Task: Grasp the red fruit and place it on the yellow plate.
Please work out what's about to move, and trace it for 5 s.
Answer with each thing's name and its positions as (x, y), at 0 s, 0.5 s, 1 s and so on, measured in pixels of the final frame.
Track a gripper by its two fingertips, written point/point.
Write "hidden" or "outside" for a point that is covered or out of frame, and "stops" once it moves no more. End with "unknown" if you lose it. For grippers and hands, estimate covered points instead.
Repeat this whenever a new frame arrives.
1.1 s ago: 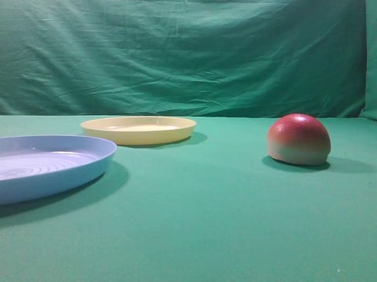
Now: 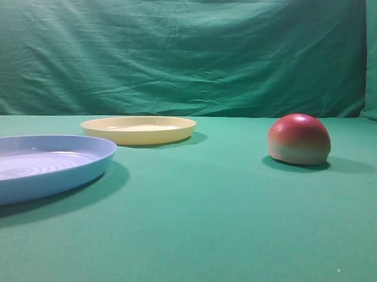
red fruit: (299, 139) (299, 139) (299, 139) (299, 139) (299, 139) (299, 139) (300, 139) (268, 119) (176, 64) (141, 102) (133, 119)
black robot gripper: outside outside outside outside outside (310, 85)/(342, 86) (279, 135)/(329, 129) (250, 133)/(291, 123) (163, 74)/(194, 67) (121, 96)/(165, 89) (132, 31)/(155, 31)

